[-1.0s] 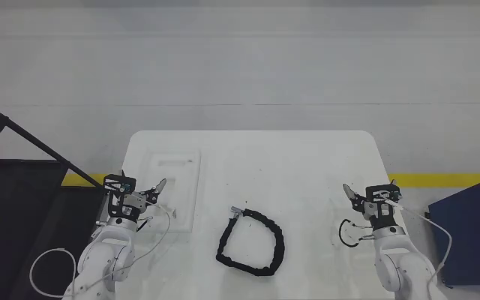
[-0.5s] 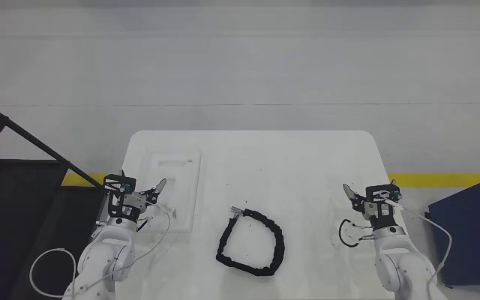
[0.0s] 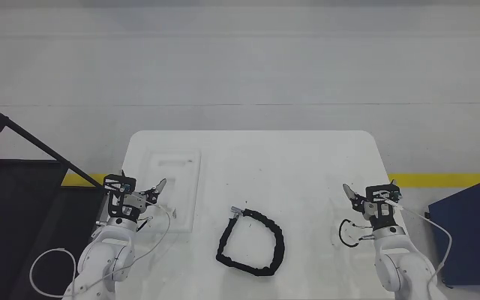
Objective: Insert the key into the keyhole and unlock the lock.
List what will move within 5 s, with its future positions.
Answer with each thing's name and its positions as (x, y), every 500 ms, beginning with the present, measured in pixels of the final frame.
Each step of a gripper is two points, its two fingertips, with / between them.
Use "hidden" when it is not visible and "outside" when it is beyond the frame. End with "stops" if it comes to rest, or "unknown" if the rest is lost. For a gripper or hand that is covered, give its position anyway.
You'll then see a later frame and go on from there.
robot's left gripper: (122, 172)/(168, 181) (122, 172)/(168, 181) (122, 172)/(168, 181) (122, 172)/(168, 181) (116, 169)/(164, 178) (118, 156)/(165, 180) (151, 165)/(188, 196) (155, 182)/(187, 214) (158, 191)/(189, 223) (157, 195)/(188, 224) (157, 204)/(192, 223)

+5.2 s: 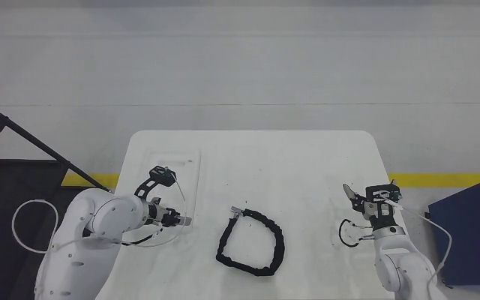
small silver key: hidden hidden hidden hidden hidden hidden (168, 207) (175, 195) (178, 189) (201, 188) (220, 186)
robot's left gripper: (157, 206)/(193, 222) (160, 208)/(193, 222) (163, 207)/(191, 217) (168, 210)/(186, 217) (170, 213)/(183, 217) (173, 212)/(184, 216) (172, 207)/(172, 207) (177, 184)/(177, 184) (168, 189)/(168, 189) (194, 185)/(194, 186) (221, 182)/(221, 182)

